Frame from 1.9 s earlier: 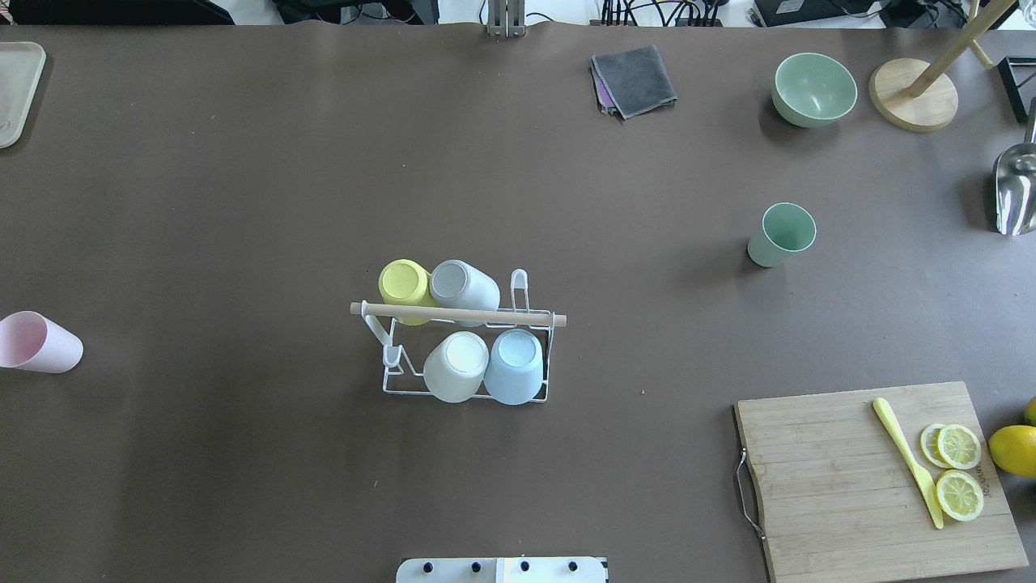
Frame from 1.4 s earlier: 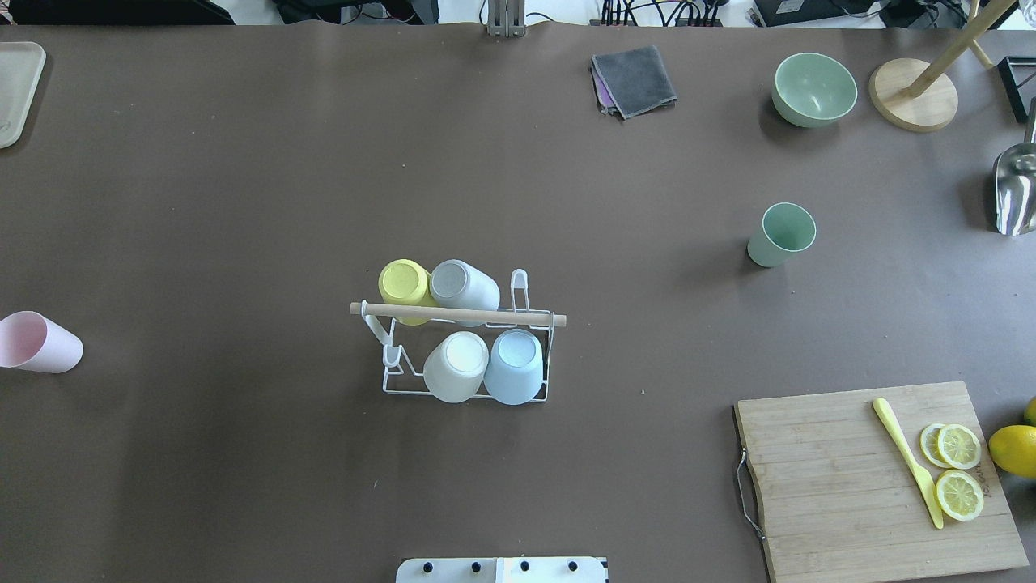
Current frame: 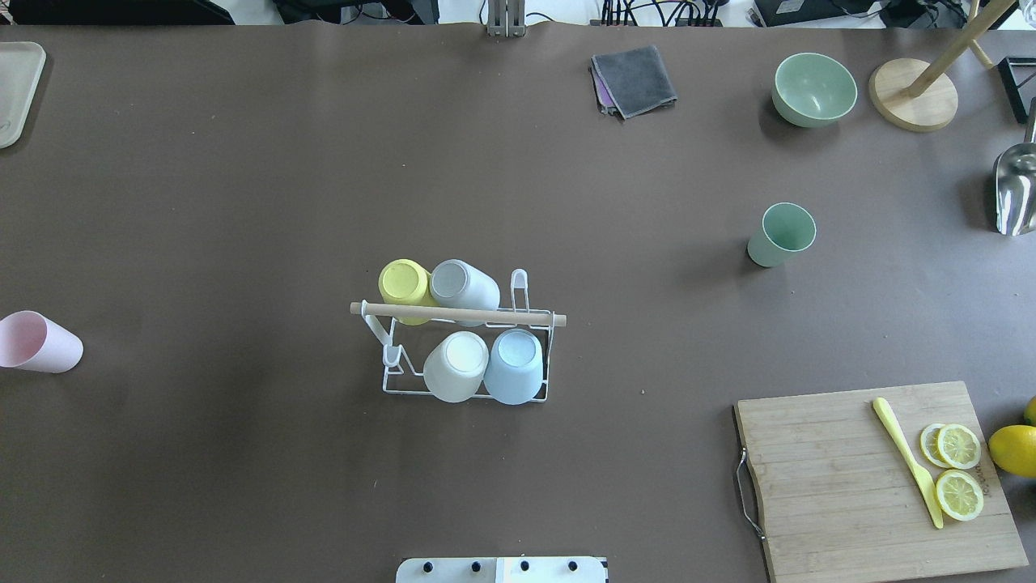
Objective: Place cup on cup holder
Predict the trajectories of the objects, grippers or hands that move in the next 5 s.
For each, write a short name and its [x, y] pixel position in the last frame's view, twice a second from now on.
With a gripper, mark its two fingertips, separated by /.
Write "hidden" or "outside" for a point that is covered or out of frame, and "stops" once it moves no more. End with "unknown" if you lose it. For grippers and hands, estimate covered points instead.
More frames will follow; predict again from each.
robot's left gripper: outside outside outside outside outside outside outside/[12, 243] [11, 249]/[48, 278] [20, 273]/[51, 305] [19, 281]/[46, 314] [25, 295]/[50, 328]
robot's right gripper: outside outside outside [1022, 171]/outside [893, 164]/[956, 155] [782, 147]/[839, 134] [748, 132]/[802, 118] [737, 138]/[787, 119] [738, 158]/[785, 132] [736, 178]/[780, 151] [739, 207]/[780, 179]

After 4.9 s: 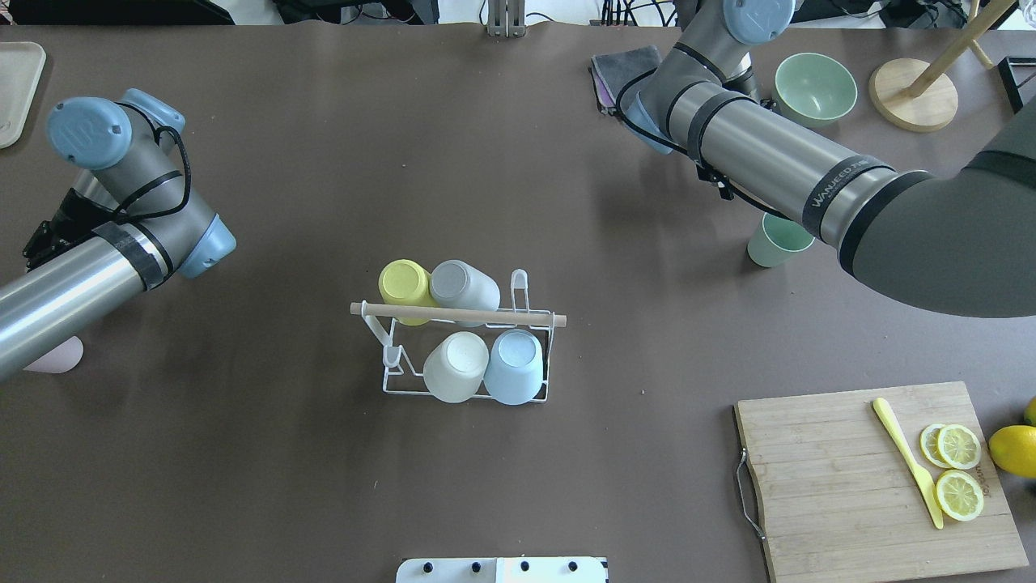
pink cup: [37, 342] [37, 342] [37, 342] [37, 342] [36, 344] [34, 338] [31, 327] hidden hidden [112, 168] [136, 167]
robot's left gripper: [25, 292]/[50, 325] [23, 302]/[50, 335] [20, 314]/[52, 348] [8, 332]/[40, 368] outside/[24, 373] outside/[4, 368] outside/[2, 350] outside/[18, 270] [37, 181]/[58, 216] [74, 158]/[93, 195] [97, 160]/[113, 201]
robot's right gripper: [734, 202]/[776, 174] [749, 216]/[789, 187] [747, 230]/[786, 200] [744, 243]/[782, 213] stops

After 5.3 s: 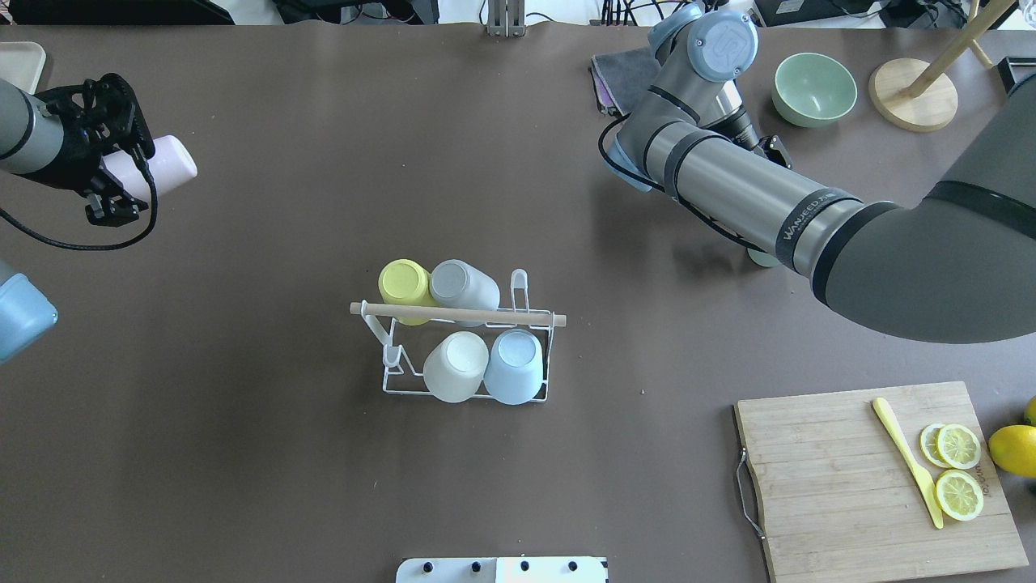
pink cup: [154, 168] [198, 155] [222, 162] [223, 165] [239, 188] [299, 267] [347, 316] [360, 334] [372, 341] stops
mint green cup: [782, 235] [782, 235] [782, 235] hidden hidden hidden hidden [744, 108] [683, 81] [654, 67] [627, 54]
robot's left gripper: [120, 160]/[137, 204] [172, 145]/[194, 192] [212, 159]/[242, 208] [213, 164]/[250, 214] [231, 179]/[273, 226] [295, 256]/[330, 303] [343, 304]/[374, 352] [356, 322]/[384, 369] [367, 328]/[395, 375] stops
robot's right gripper: [751, 241]/[789, 210] [752, 245]/[790, 214] [756, 252]/[794, 221] [755, 258]/[793, 227] [760, 260]/[789, 236] [768, 245]/[796, 223] [750, 190]/[781, 167] [732, 126]/[768, 104] [659, 90]/[698, 72] [611, 42]/[651, 25] [590, 31]/[626, 20]

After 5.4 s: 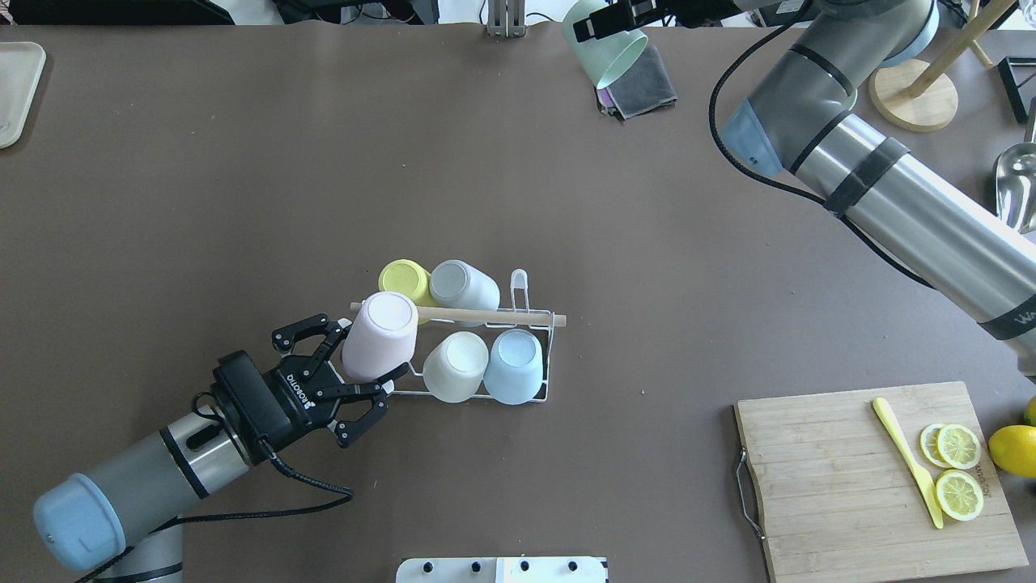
pink cup: [380, 337] [385, 338] [393, 359] [395, 366] stops
mint green cup: [605, 44] [550, 111] [505, 196] [493, 224] [490, 236] [493, 254] [502, 267] [511, 278] [522, 292] stops
robot's left gripper: [374, 323]/[403, 367] [379, 323]/[408, 368] [366, 318]/[406, 379] [357, 316]/[398, 378] [287, 274]/[334, 337] [181, 174]/[234, 234] [41, 133]/[100, 185] outside outside outside outside
robot's right gripper: [578, 36]/[609, 23] [536, 105]/[559, 86] [489, 201]/[504, 174] [483, 238]/[493, 207] [479, 242]/[490, 210] [478, 264]/[489, 232] [493, 276]/[502, 243] [503, 281]/[512, 247] [522, 282]/[533, 235] [550, 199]/[566, 156] [611, 48]/[649, 25]

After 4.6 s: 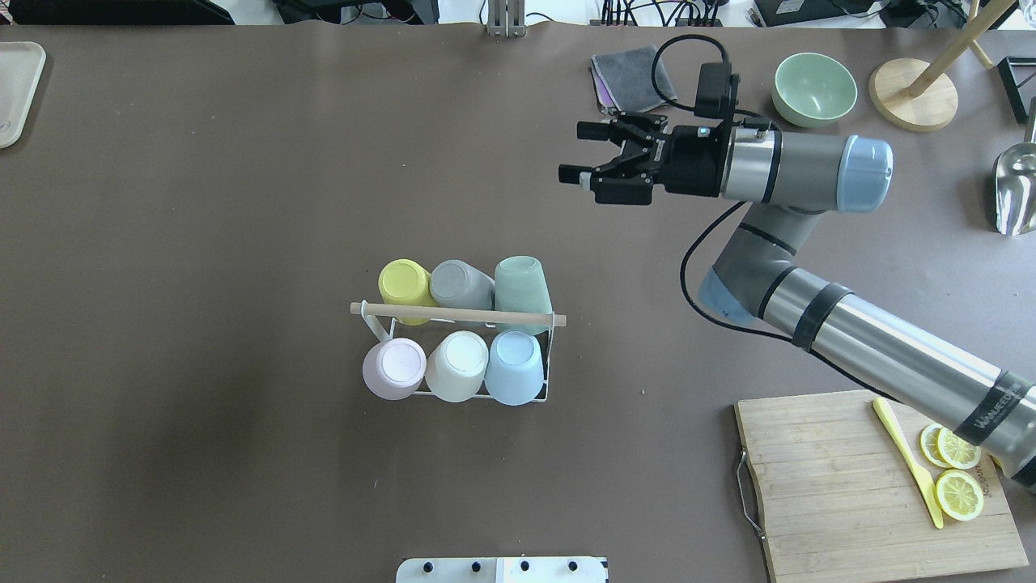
robot's right gripper: [559, 171]/[578, 130] [618, 39]/[659, 20] [662, 49]/[714, 42] [742, 118]/[807, 115] [917, 235]/[992, 228] outside outside outside outside stops

